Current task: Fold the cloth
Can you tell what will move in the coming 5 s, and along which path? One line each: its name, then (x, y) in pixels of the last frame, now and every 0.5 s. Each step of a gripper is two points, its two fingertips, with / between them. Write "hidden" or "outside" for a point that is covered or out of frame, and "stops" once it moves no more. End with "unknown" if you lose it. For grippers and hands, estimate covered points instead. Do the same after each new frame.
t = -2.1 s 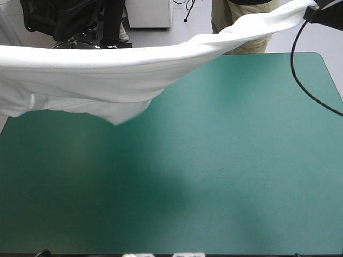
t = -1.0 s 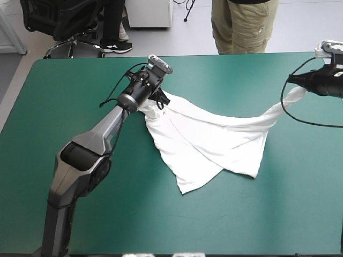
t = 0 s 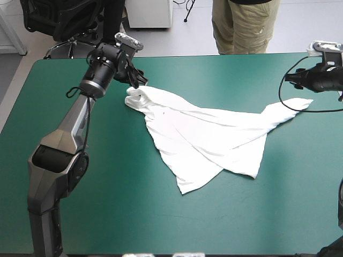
white T-shirt: (207, 133) (207, 133) (207, 133) (207, 133) (207, 133) (207, 133) (207, 133) (206, 133) (198, 130) (174, 107) (155, 138)
left gripper: (126, 79)/(143, 73) (88, 53)/(108, 49) (107, 91)/(118, 83) (122, 105)/(130, 96) (130, 107)/(135, 100) (133, 104)/(135, 102) (133, 104)/(135, 102) (133, 103)/(135, 101) (129, 99)/(131, 96) outside outside
right gripper: (296, 88)/(297, 71) (300, 86)/(296, 66) (290, 93)/(281, 74) (285, 93)/(278, 74) (280, 103)/(273, 84) (272, 120)/(267, 103) (253, 168)/(250, 154) (248, 166)/(248, 162) (243, 132)/(243, 129) (300, 57)/(302, 52) (323, 34)/(325, 29)

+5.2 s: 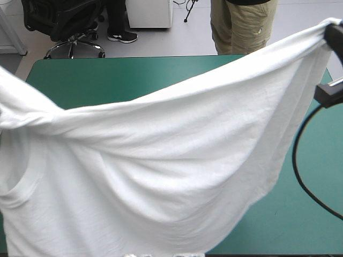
white T-shirt: (150, 158) (174, 148) (171, 136) (171, 138) (171, 138) (171, 138) (171, 138) (171, 138) (136, 142) (102, 145) (100, 146)
left gripper: outside (66, 65)/(69, 63) (104, 75)/(107, 73) (106, 82)/(112, 77) (94, 81)/(106, 71) (73, 138)/(82, 122) (82, 155)/(87, 146) (89, 166)/(92, 163) (43, 140)/(45, 138) (3, 124)/(7, 118) (21, 142)/(29, 132)
right gripper: (325, 34)/(327, 29) (254, 80)/(255, 77) (244, 82)/(244, 75) (255, 80)/(253, 65) (263, 70)/(261, 53) (273, 87)/(269, 64) (270, 107)/(267, 85) (267, 124)/(265, 102) (266, 123)/(263, 100) (265, 122)/(261, 100) (267, 130)/(263, 108)

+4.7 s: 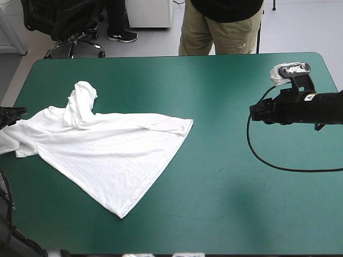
white T-shirt: (100, 146) (100, 146) (100, 146) (100, 146) (100, 146) (100, 146) (100, 146) (100, 146) (100, 146) (100, 146) (108, 129)
left gripper: (1, 124)/(8, 116) (39, 158)/(47, 147) (78, 192)/(85, 178) (109, 219)/(118, 203) (117, 220)/(125, 208) (122, 212)/(126, 207) (123, 209)/(126, 207) (124, 209)/(126, 206) (124, 208)/(127, 206) (124, 208)/(127, 205) (99, 168)/(102, 166)
right gripper: (265, 123)/(262, 101) (268, 137)/(265, 115) (271, 151)/(268, 129) (274, 160)/(270, 138) (273, 158)/(269, 135) (272, 156)/(268, 134) (241, 150)/(235, 135) (208, 134)/(201, 122) (192, 127)/(187, 118) (187, 125)/(185, 122) (190, 88)/(190, 85)

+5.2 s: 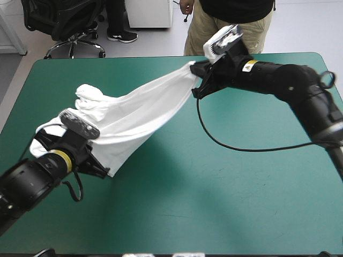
white T-shirt: (113, 120) (160, 73) (163, 61) (164, 49) (166, 38) (165, 56) (164, 76) (172, 110) (173, 132) (174, 141) (176, 143)
left gripper: (87, 148)/(90, 147) outside outside outside outside outside (103, 93)/(106, 93) (102, 145)/(104, 144) (98, 184)/(101, 182) (102, 197)/(107, 189) (111, 164)/(118, 149)
right gripper: (191, 70)/(192, 67) outside outside outside outside outside (225, 101)/(225, 99) (238, 156)/(239, 153) (242, 194)/(243, 191) (250, 200)/(249, 190) (255, 173)/(253, 155)

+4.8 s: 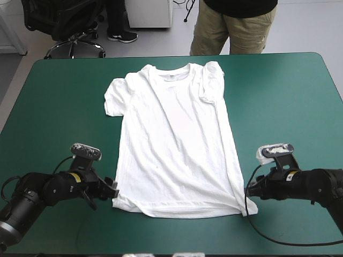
white T-shirt: (176, 143) (176, 143) (176, 143) (176, 143) (176, 143) (176, 144) (176, 144) (169, 124) (170, 112) (169, 78) (168, 68)
left gripper: (104, 197)/(113, 181) (117, 137)/(123, 124) (122, 128)/(130, 118) (125, 121)/(128, 119) (125, 122)/(128, 119) (120, 117)/(122, 115) (114, 113)/(116, 111) (90, 87)/(92, 84) (62, 66)/(65, 63) (69, 31)/(73, 29) (88, 42)/(91, 41)
right gripper: (259, 197)/(257, 179) (253, 155)/(250, 138) (251, 156)/(250, 139) (247, 146)/(244, 132) (227, 119)/(224, 107) (226, 109)/(224, 101) (225, 99)/(225, 95) (239, 80)/(240, 77) (267, 76)/(268, 72) (260, 44)/(261, 40) (244, 50)/(246, 47)

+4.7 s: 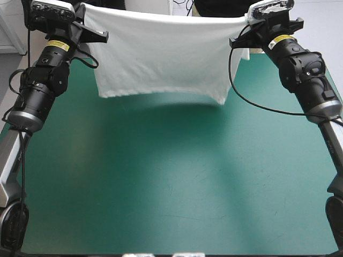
white T-shirt: (165, 55) (170, 77) (174, 98) (174, 120) (175, 142) (175, 146) stops
left gripper: (79, 10)/(83, 8) (94, 64)/(97, 62) (108, 117)/(110, 115) (106, 147)/(111, 140) (104, 177)/(111, 164) (102, 159)/(111, 145) (103, 155)/(111, 141) (103, 155)/(111, 141) (103, 155)/(111, 141) (102, 155)/(110, 141) (93, 151)/(100, 136)
right gripper: (248, 20)/(250, 18) (242, 69)/(244, 66) (238, 117)/(238, 114) (245, 145)/(244, 137) (253, 173)/(250, 159) (274, 143)/(273, 126) (264, 135)/(263, 123) (254, 132)/(253, 127) (249, 117)/(249, 115) (229, 119)/(229, 116) (216, 132)/(213, 125)

